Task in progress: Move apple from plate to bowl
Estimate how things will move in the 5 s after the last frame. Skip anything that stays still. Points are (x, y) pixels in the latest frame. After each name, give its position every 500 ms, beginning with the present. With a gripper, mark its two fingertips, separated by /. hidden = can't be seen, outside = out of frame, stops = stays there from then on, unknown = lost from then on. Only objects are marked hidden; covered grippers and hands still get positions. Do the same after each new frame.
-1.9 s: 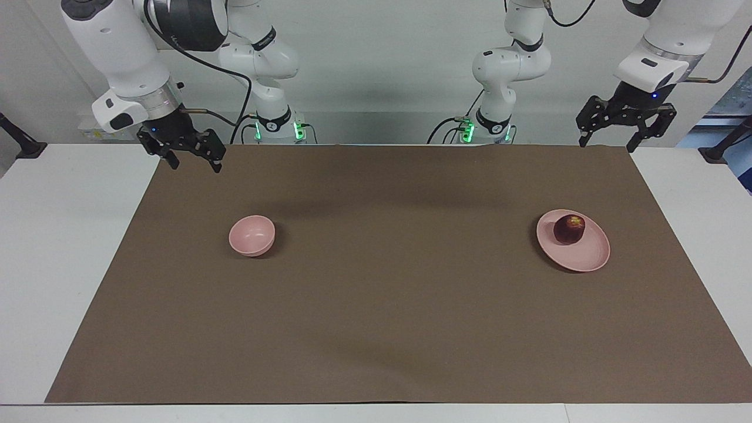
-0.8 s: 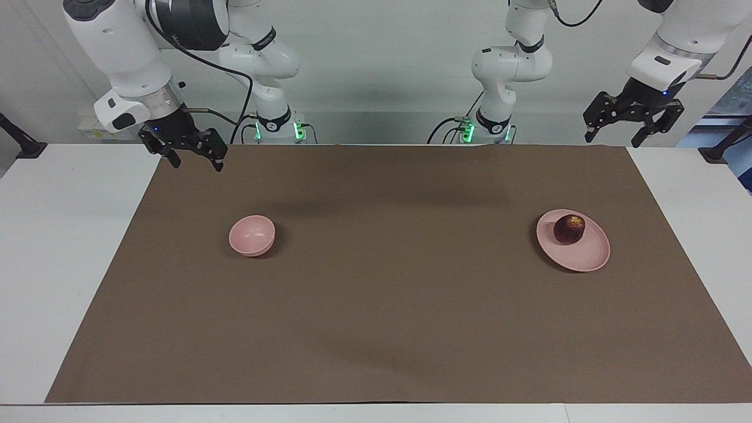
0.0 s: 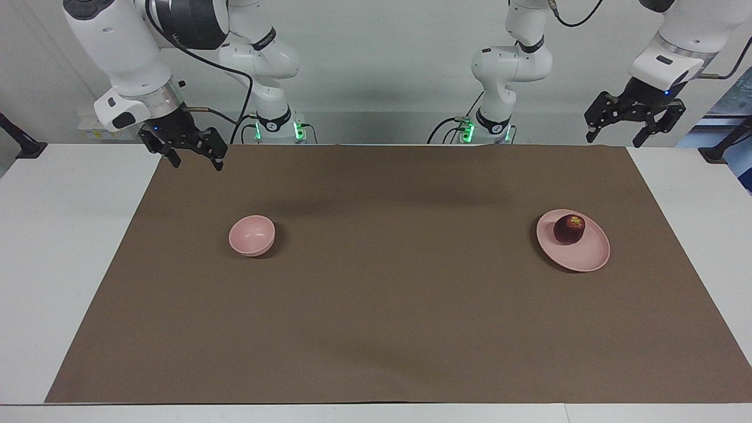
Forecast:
robot's left gripper: (592, 140)/(635, 144) (596, 140)/(639, 143) (597, 140)/(640, 143) (596, 140)/(639, 143) (593, 140)/(636, 144) (592, 140)/(636, 144) (592, 153)/(634, 156) (590, 191)/(626, 193) (567, 211)/(601, 213) (561, 229)/(592, 230) (560, 232)/(584, 233)

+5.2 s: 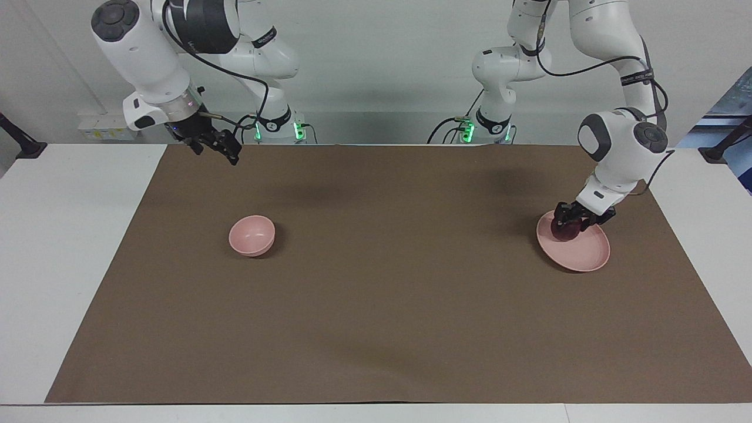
dark red apple: (565, 227) (565, 223) (512, 205) (448, 194) (409, 190) (393, 190) (381, 185) (378, 184) (371, 180) (327, 178) (275, 179)
robot's left gripper: (559, 230)/(580, 230) (560, 225)/(581, 226) (509, 206)/(530, 206) (444, 195)/(461, 197) (404, 186)/(419, 191) (391, 190)/(407, 195) (377, 183)/(393, 190) (376, 183)/(392, 190) (374, 177)/(399, 188) (401, 189)/(430, 197) (470, 208)/(505, 216)
robot's right gripper: (201, 152)/(234, 161) (257, 159)/(281, 175) (303, 176)/(319, 198) (334, 187)/(345, 211) (362, 188)/(369, 215) (369, 183)/(377, 211) (378, 184)/(386, 205) (379, 185)/(386, 204) (372, 184)/(380, 202) (317, 185)/(330, 200) (261, 188)/(281, 195)

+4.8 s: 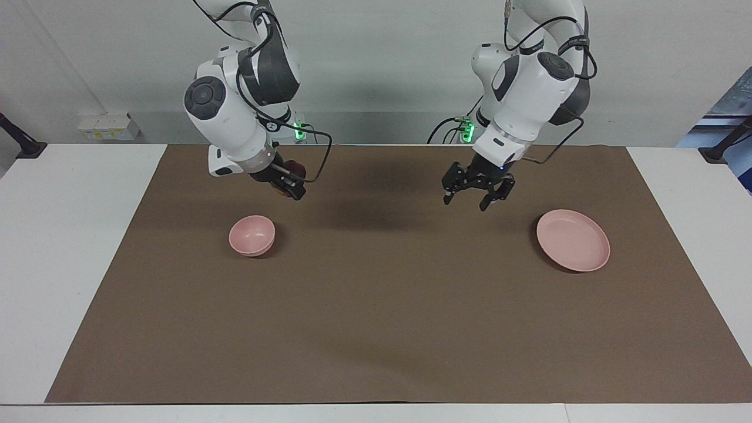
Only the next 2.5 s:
dark red apple: (291, 174) (243, 190) (242, 210) (248, 232) (249, 238) (249, 239)
robot's left gripper: (447, 203)/(480, 209) (516, 207)/(556, 214) (569, 162)/(615, 168) (583, 134)/(629, 140) (594, 136)/(639, 141) (592, 136)/(637, 141)
robot's right gripper: (279, 186)/(297, 197) (235, 199)/(257, 202) (234, 220)/(256, 221) (241, 238)/(262, 240) (222, 227)/(256, 230) (195, 195)/(233, 198)

